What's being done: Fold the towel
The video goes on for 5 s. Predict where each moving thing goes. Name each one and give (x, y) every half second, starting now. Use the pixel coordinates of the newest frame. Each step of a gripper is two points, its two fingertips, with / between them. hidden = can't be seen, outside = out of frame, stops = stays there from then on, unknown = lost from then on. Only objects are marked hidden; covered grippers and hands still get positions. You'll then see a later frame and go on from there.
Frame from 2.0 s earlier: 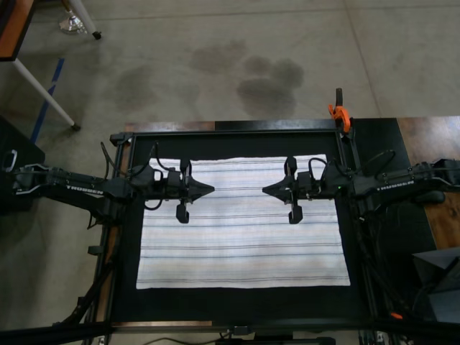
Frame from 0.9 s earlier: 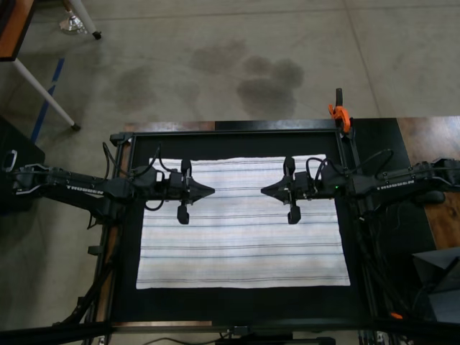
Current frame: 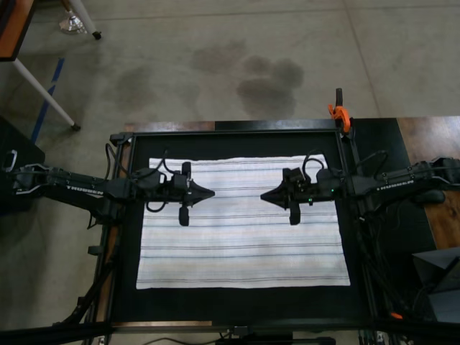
left gripper: (215, 193)/(215, 194) (206, 195)/(206, 196) (198, 191)/(198, 193) (204, 193)/(204, 195) (208, 219)/(208, 221) (217, 248)/(216, 250) (218, 262)/(216, 265) (221, 265)/(216, 271) (226, 269)/(218, 277) (232, 275)/(220, 282) (239, 283)/(225, 287)
right gripper: (260, 197)/(260, 196) (257, 203)/(257, 202) (259, 211)/(259, 209) (259, 208)/(259, 206) (249, 195)/(255, 188) (238, 176)/(246, 169) (240, 162)/(248, 155) (241, 157)/(247, 149) (241, 155)/(249, 149) (241, 154)/(251, 148) (239, 149)/(251, 145)

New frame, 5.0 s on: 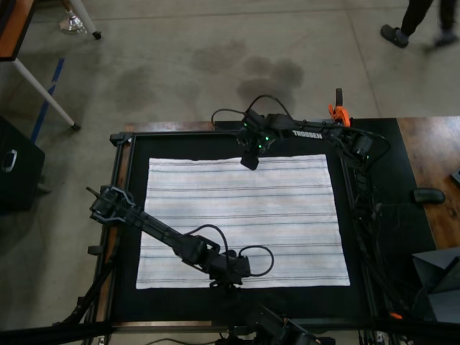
left gripper: (239, 283)/(225, 287) (244, 281)/(229, 286) (244, 275)/(229, 279) (241, 275)/(229, 279) (237, 276)/(230, 279) (234, 277)/(231, 279) stops
right gripper: (239, 149)/(251, 145) (239, 145)/(251, 142) (241, 145)/(252, 142) (241, 145)/(252, 142) (241, 145)/(252, 142) (240, 146)/(252, 143) (239, 151)/(250, 147) (236, 157)/(247, 154) (235, 159)/(245, 157) (237, 159)/(241, 157) (238, 158)/(240, 157)

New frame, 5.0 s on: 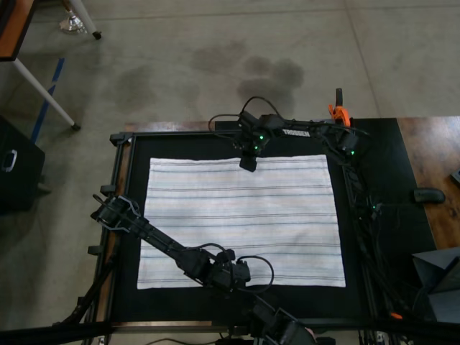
white striped towel: (240, 221) (240, 219) (239, 213) (239, 213) (239, 213) (240, 213) (240, 212) (239, 209) (238, 203) (237, 197) (232, 192)
left gripper: (233, 279)/(231, 280) (234, 273)/(231, 275) (236, 267)/(234, 269) (237, 266)/(235, 267) (238, 264)/(236, 266) (237, 263)/(235, 265) (237, 261)/(235, 263) (237, 254)/(237, 256) (230, 242)/(230, 244) (223, 230)/(223, 232) (207, 220)/(207, 223)
right gripper: (238, 158)/(240, 157) (236, 148)/(238, 147) (236, 143)/(238, 142) (237, 144)/(239, 142) (238, 144)/(240, 143) (238, 145)/(240, 143) (238, 143)/(240, 142) (237, 129)/(239, 127) (239, 119)/(240, 118) (241, 110)/(241, 108) (243, 105)/(243, 103)

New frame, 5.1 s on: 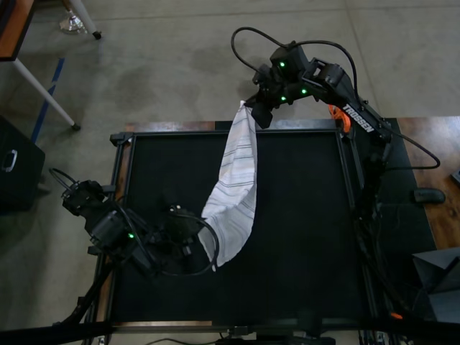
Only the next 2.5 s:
white striped towel: (231, 191) (230, 179) (240, 186) (238, 184) (236, 182) (234, 180)
left gripper: (203, 218)/(204, 221) (200, 216)/(201, 218) (195, 197)/(195, 199) (184, 188)/(185, 190) (173, 180)/(174, 182) (162, 171)/(163, 173)
right gripper: (243, 104)/(244, 102) (262, 101)/(262, 99) (269, 106)/(270, 104) (280, 115)/(280, 113) (290, 124)/(291, 121) (301, 132)/(301, 130)

